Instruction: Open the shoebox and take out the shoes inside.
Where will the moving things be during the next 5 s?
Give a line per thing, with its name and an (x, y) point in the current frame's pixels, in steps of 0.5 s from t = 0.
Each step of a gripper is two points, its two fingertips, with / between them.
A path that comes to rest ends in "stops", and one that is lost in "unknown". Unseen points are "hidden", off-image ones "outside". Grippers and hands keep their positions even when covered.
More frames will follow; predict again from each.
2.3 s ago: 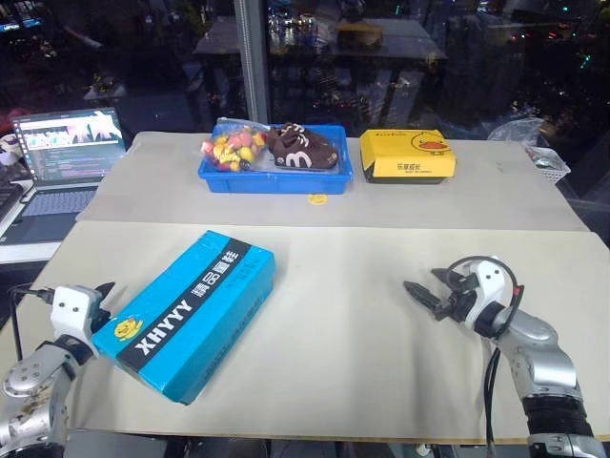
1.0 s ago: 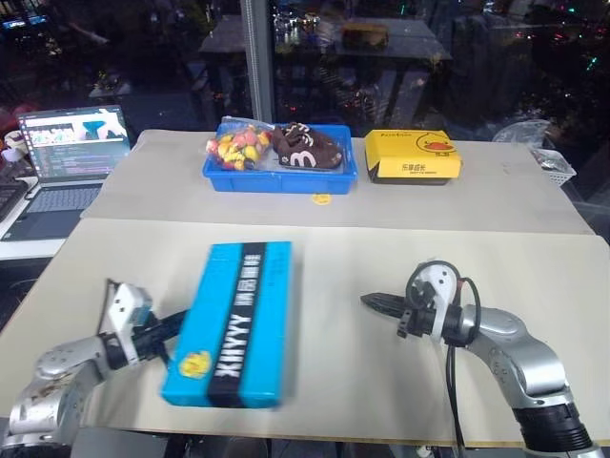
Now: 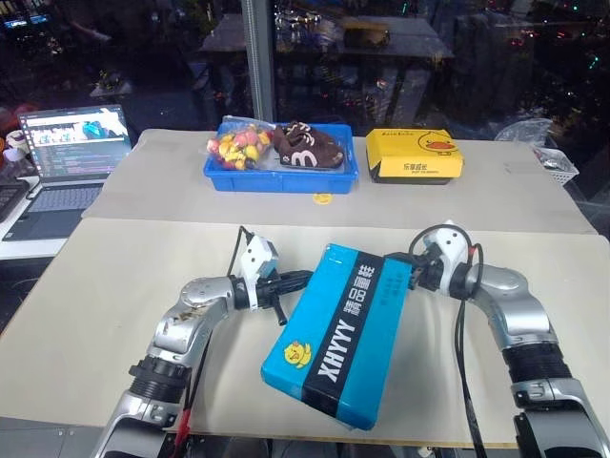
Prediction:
blue shoebox: (338, 336) (348, 321) (359, 302) (370, 287) (368, 288) (358, 280) (330, 274) (311, 293) stops
left gripper: (315, 273)/(315, 278) (312, 286)/(312, 289) (318, 294)/(318, 298) (322, 300)/(322, 303) (265, 274)/(270, 296) (212, 240)/(224, 277) (162, 199)/(183, 245) (148, 184)/(173, 233) (200, 210)/(215, 257) (199, 215)/(215, 262) (200, 219)/(216, 266)
right gripper: (381, 260)/(383, 256) (387, 264)/(389, 260) (390, 266)/(392, 263) (395, 272)/(396, 268) (391, 281)/(392, 277) (375, 252)/(377, 247) (287, 245)/(287, 240) (288, 225)/(289, 222) (335, 278)/(324, 238) (330, 271)/(325, 243) (328, 265)/(328, 247)

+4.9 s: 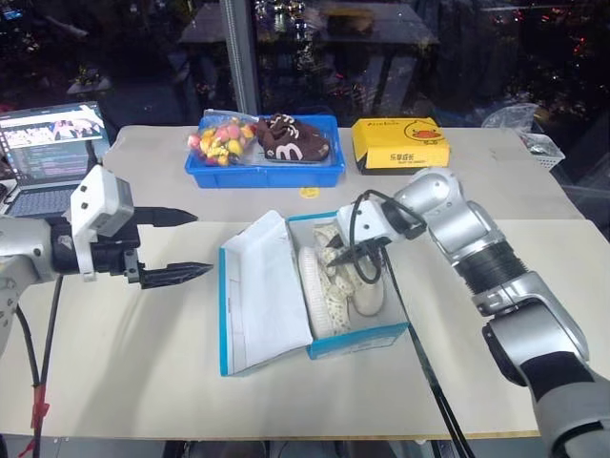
blue shoebox: (312, 291) (312, 283) (308, 265) (307, 264) (311, 258) (321, 248) (334, 244) (348, 243) stops
cream dotted shoe: (355, 269) (354, 252) (349, 221) (351, 226) (352, 214) (362, 189) (390, 160) (449, 163) (514, 231) (528, 253) (533, 254)
cream dotted shoe: (324, 294) (329, 285) (327, 261) (327, 260) (328, 252) (335, 241) (356, 243) (376, 244) (372, 244) (369, 243) (375, 243)
left gripper: (198, 219)/(214, 266) (204, 219)/(219, 266) (207, 219)/(219, 266) (203, 219)/(217, 266) (202, 219)/(215, 265) (204, 219)/(216, 266) (204, 219)/(216, 266) (209, 220)/(221, 266) (219, 221)/(230, 267) (224, 221)/(234, 267) (224, 228)/(235, 273)
right gripper: (326, 266)/(326, 247) (329, 245)/(333, 230) (325, 202)/(335, 189) (329, 201)/(339, 192) (339, 180)/(347, 174) (357, 145)/(363, 142) (391, 113)/(397, 110) (462, 119)/(468, 116) (530, 205)/(536, 195) (484, 225)/(498, 205) (364, 214)/(387, 192)

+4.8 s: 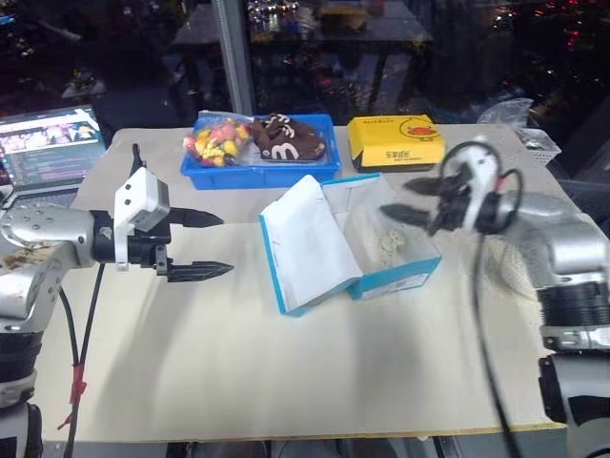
blue shoebox: (346, 243) (346, 243) (346, 243) (346, 243) (348, 244) (345, 245) (326, 243) (328, 243) (332, 244) (336, 245) (343, 246)
cream dotted shoe: (375, 243) (375, 243) (375, 243) (375, 243) (379, 228) (376, 164) (522, 167) (478, 219) (465, 229) (457, 235) (455, 240)
left gripper: (224, 221)/(234, 267) (223, 238)/(235, 281) (221, 241)/(235, 283) (220, 239)/(235, 282) (220, 236)/(235, 279) (225, 230)/(238, 274) (234, 231)/(245, 276) (230, 234)/(242, 278) (211, 241)/(230, 275) (187, 250)/(216, 271) (162, 269)/(200, 278)
right gripper: (379, 208)/(403, 185) (341, 223)/(362, 202) (344, 213)/(365, 199) (348, 226)/(365, 215) (354, 212)/(362, 204) (374, 133)/(380, 127) (497, 149)/(503, 142) (445, 210)/(436, 181) (441, 220)/(447, 200) (450, 230)/(475, 217) (456, 253)/(498, 251)

